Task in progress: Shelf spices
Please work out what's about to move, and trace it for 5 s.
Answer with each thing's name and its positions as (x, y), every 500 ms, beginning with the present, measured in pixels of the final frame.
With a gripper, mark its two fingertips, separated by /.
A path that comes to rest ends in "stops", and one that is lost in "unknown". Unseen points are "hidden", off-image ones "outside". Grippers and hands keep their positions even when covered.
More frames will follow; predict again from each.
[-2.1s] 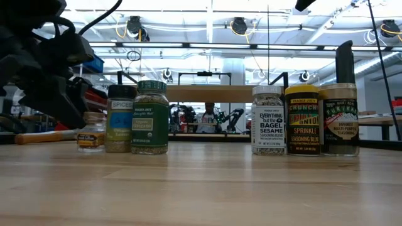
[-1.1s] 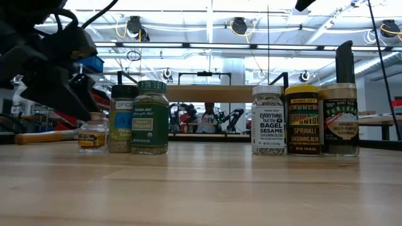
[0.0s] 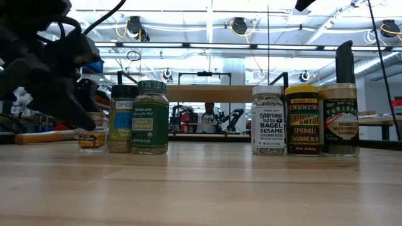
small glass jar with orange label: (93, 133) (92, 132) (78, 122) (85, 85) (121, 45) (168, 14) (182, 5) (187, 18) (191, 27) (194, 29) (196, 26)
robot's left gripper: (104, 126)/(93, 128) (101, 127)/(91, 128) (89, 121)/(77, 116) (97, 85)/(81, 72) (135, 39)/(125, 25) (171, 11)/outside (183, 2)/outside (188, 15)/(189, 4) (194, 24)/(194, 14) (197, 25)/(197, 15) (198, 19)/(198, 8)
robot's right gripper: (299, 10)/(299, 10) (299, 10)/(299, 10) (299, 10)/(299, 10) (298, 10)/(298, 10) (291, 11)/(291, 11) (259, 10)/(259, 10) (218, 21)/(219, 24) (207, 16)/(210, 25) (200, 13)/(203, 25) (196, 18)/(199, 29) (197, 20)/(200, 29)

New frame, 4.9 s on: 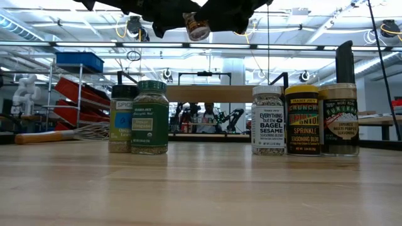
small glass jar with orange label: (196, 26) (195, 27) (192, 25) (192, 23) (195, 20) (202, 21) (226, 40) (251, 59) (259, 73) (259, 77) (259, 80)
robot's left gripper: (198, 20)/(198, 9) (198, 20)/(198, 10) (199, 18)/(198, 8) (198, 21)/(197, 11) (198, 25)/(198, 17) (202, 12)/(204, 4) (247, 20)/(251, 13) (257, 51)/(262, 46) (261, 66)/(267, 62) (261, 69)/(267, 64) (261, 75)/(267, 71)
robot's right gripper: (197, 19)/(200, 30) (197, 21)/(199, 27) (197, 21)/(199, 27) (197, 21)/(199, 27) (212, 28)/(214, 34) outside/(252, 4) outside outside outside outside outside

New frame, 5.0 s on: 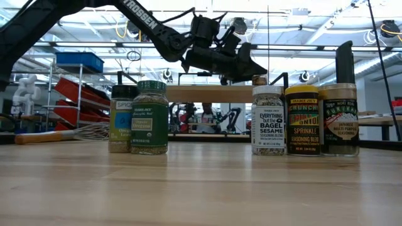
robot's left gripper: (261, 75)/(267, 71) (261, 79)/(269, 74) (263, 72)/(272, 65) (233, 52)/(241, 46) (184, 45)/(181, 38) (145, 73)/(141, 73) (129, 81)/(119, 77) (132, 86)/(124, 85) (130, 98)/(121, 97) (137, 93)/(128, 90) (137, 95)/(129, 93)
robot's right gripper: outside outside outside outside outside outside/(273, 0) outside stops

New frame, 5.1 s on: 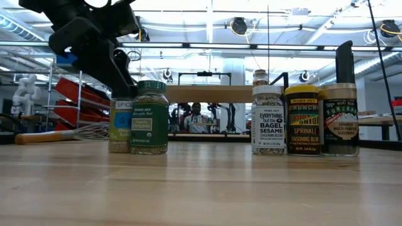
black-capped spice jar with blue label: (124, 119) (123, 114) (130, 94) (169, 23) (213, 12) (236, 29) (232, 38) (235, 56) (238, 65) stops
robot's left gripper: (137, 95)/(129, 93) (140, 105)/(134, 105) (136, 81)/(129, 78) (172, 4)/outside (215, 1)/outside (236, 18)/(236, 15) (228, 24)/(228, 21) (235, 44)/(234, 41) (239, 55)/(238, 52) stops
robot's right gripper: outside outside outside outside outside (272, 9)/(271, 11) (268, 19)/(267, 21) (266, 18)/(264, 18) stops

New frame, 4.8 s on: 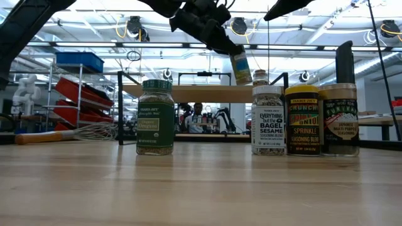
robot's left gripper: (241, 53)/(240, 51) (241, 57)/(239, 55) (243, 60)/(241, 57) (245, 59)/(243, 57) (242, 51)/(240, 49) (222, 63)/(219, 58) (226, 76)/(226, 74) (233, 76)/(234, 76) (230, 77)/(231, 77) (191, 52)/(191, 50) (149, 42)/(150, 40)
robot's right gripper: (267, 19)/(265, 19) (267, 19)/(264, 19) (267, 19)/(264, 19) (267, 19)/(264, 19) (270, 23)/(268, 23) (270, 23)/(268, 23) (270, 23)/(268, 23) (270, 23)/(268, 23) (270, 23)/(268, 23) (251, 1)/(248, 12) (189, 33)/(190, 42)

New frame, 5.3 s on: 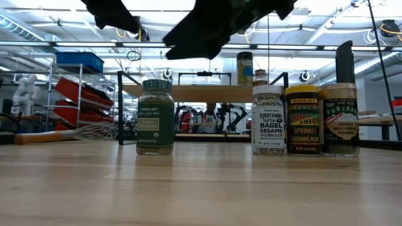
green oregano jar: (156, 117) (156, 117) (156, 117) (156, 109) (156, 87) (181, 48) (205, 30) (217, 50) (221, 63) (225, 69) (226, 70)
robot's left gripper: (138, 31)/(139, 28) (136, 26)/(137, 22) (136, 26)/(136, 22) (136, 26)/(136, 22) (136, 27)/(136, 23) (135, 6)/(135, 2) outside outside stops
robot's right gripper: (167, 43)/(168, 56) (148, 84)/(154, 90) (154, 88)/(158, 93) (154, 86)/(157, 92) (154, 59)/(156, 66) (177, 19)/(176, 25) (209, 13)/(206, 19) (218, 33)/(213, 40) (221, 48)/(217, 54) (222, 54)/(219, 61) (225, 57)/(221, 63)

